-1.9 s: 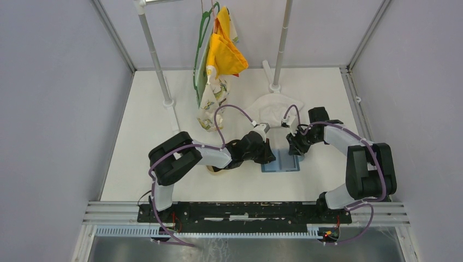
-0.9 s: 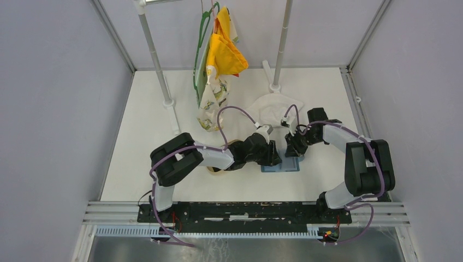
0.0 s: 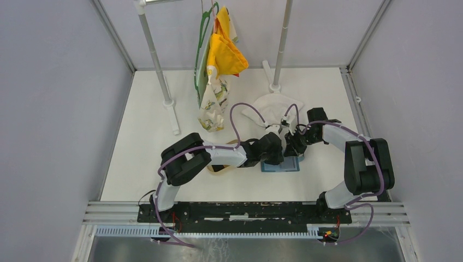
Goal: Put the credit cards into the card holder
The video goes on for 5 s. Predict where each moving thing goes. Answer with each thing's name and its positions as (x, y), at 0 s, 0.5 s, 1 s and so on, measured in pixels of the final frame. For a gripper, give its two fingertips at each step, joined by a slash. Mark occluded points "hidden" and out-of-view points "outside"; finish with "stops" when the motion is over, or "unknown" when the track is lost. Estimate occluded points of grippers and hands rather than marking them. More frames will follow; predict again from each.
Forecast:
robot's left gripper: (281, 159)/(283, 160) (281, 159)/(281, 159) (280, 159)/(280, 159) (280, 159)/(280, 159) (280, 159)/(281, 159) (275, 160)/(278, 160) (275, 158)/(279, 158) (268, 149)/(271, 150) (243, 141)/(251, 143) (236, 143)/(248, 144) (229, 152)/(241, 149)
robot's right gripper: (284, 155)/(285, 152) (287, 151)/(289, 147) (292, 149)/(293, 148) (291, 155)/(291, 154) (286, 156)/(287, 155) (281, 158)/(282, 156) (283, 156)/(285, 153) (278, 156)/(279, 155) (253, 159)/(254, 155) (260, 151)/(259, 140) (258, 154)/(257, 144)

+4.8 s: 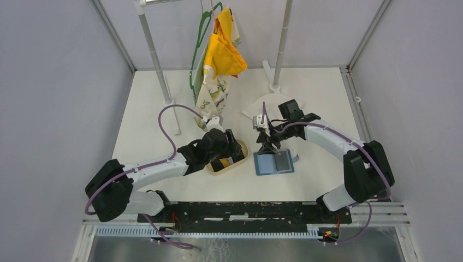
robot's left gripper: (230, 148)/(240, 146) (223, 155)/(237, 150) (224, 155)/(239, 150) (231, 151)/(243, 145) (233, 152)/(243, 147) (232, 152)/(242, 147) (232, 152)/(243, 146) (234, 151)/(245, 144) (233, 151)/(244, 145) (229, 152)/(239, 147) (234, 149)/(241, 145)
robot's right gripper: (258, 153)/(257, 143) (258, 155)/(258, 145) (259, 154)/(259, 144) (259, 154)/(260, 144) (259, 154)/(260, 144) (260, 155)/(260, 145) (260, 154)/(260, 145) (255, 154)/(258, 146) (248, 148)/(253, 143) stops

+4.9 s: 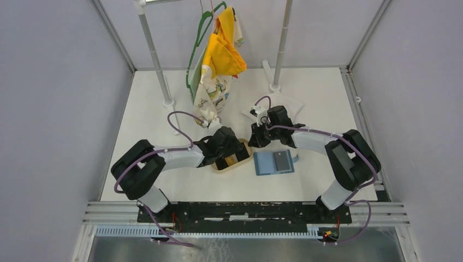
oval wooden tray: (233, 156) (234, 157) (235, 159) (235, 163) (233, 163) (231, 163) (230, 163) stops
silver credit card: hidden hidden (241, 155) (242, 156) (242, 157) (240, 158) (236, 161) (234, 162) stops
robot's left gripper: (233, 149)/(241, 145) (235, 150)/(238, 148) (238, 149)/(240, 147) (244, 144)/(247, 142) (241, 150)/(249, 145) (239, 153)/(246, 147) (236, 155)/(244, 149) (235, 156)/(242, 150) (237, 155)/(243, 150) (235, 154)/(238, 151) (232, 153)/(235, 151)
robot's right gripper: (249, 144)/(250, 144) (249, 144)/(249, 143) (250, 143)/(250, 142) (248, 145)/(249, 144) (248, 145)/(249, 144) (245, 149)/(246, 148) (243, 152)/(248, 148) (241, 153)/(246, 149) (242, 153)/(247, 149) (241, 155)/(246, 151) (240, 156)/(245, 152)

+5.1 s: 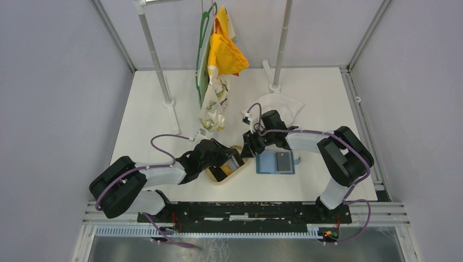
silver credit card: (231, 163) (230, 162) (229, 162) (228, 162) (227, 160) (226, 158) (244, 153) (264, 154) (272, 146) stops
robot's left gripper: (232, 153)/(234, 151) (230, 155)/(232, 153) (228, 157)/(229, 156) (227, 157)/(227, 157) (224, 158)/(224, 158) (221, 153)/(221, 153) (242, 149)/(242, 149) (261, 151)/(261, 151) (268, 141)/(268, 141) (268, 140)/(268, 140) (269, 143)/(269, 144)
robot's right gripper: (240, 157)/(245, 152) (240, 157)/(245, 152) (241, 157)/(245, 153) (241, 157)/(245, 153) (241, 156)/(245, 150) (244, 152)/(246, 142) (263, 140)/(266, 120) (278, 155)/(282, 138) (271, 160)/(273, 146) (270, 156)/(269, 148) (269, 153)/(269, 153)

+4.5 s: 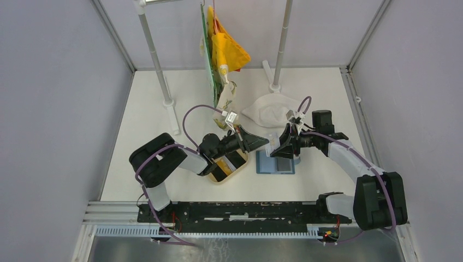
silver credit card: (272, 145) (271, 147) (269, 150) (268, 151) (267, 153) (267, 157) (269, 158) (270, 158) (272, 158) (275, 161) (269, 158)
robot's left gripper: (268, 140)/(268, 140) (269, 144)/(270, 145) (269, 149)/(269, 149) (267, 151)/(267, 151) (263, 150)/(263, 150) (265, 156)/(265, 156) (268, 157)/(268, 157) (269, 158)/(269, 158) (271, 156)/(271, 156) (274, 160)/(274, 160) (265, 152)/(265, 152)
robot's right gripper: (270, 154)/(269, 149) (269, 153)/(269, 153) (267, 157)/(267, 157) (267, 160)/(267, 158) (283, 149)/(287, 137) (294, 157)/(299, 147) (295, 160)/(298, 155) (297, 159)/(297, 158) (295, 141)/(297, 136) (298, 144)/(305, 133) (293, 179)/(293, 179)

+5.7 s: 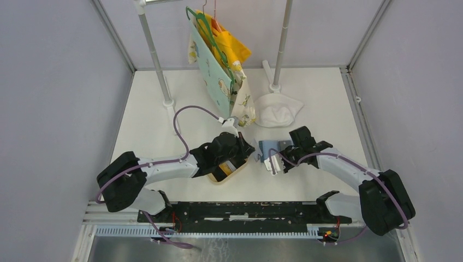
silver credit card: (257, 151) (262, 149) (268, 147) (273, 146) (274, 147) (274, 148) (275, 149) stops
robot's left gripper: (254, 148)/(254, 148) (267, 151)/(267, 151) (273, 145)/(273, 145) (271, 145)/(271, 145) (272, 147)/(272, 147) (271, 147)/(271, 147) (273, 148)/(273, 148) stops
robot's right gripper: (276, 161)/(276, 161) (294, 152)/(296, 144) (295, 153)/(301, 144) (295, 153)/(301, 144) (296, 153)/(302, 144) (296, 154)/(302, 145) (296, 154)/(302, 146) (296, 153)/(301, 146) (294, 153)/(299, 144) (292, 150)/(296, 142) (290, 149)/(294, 142)

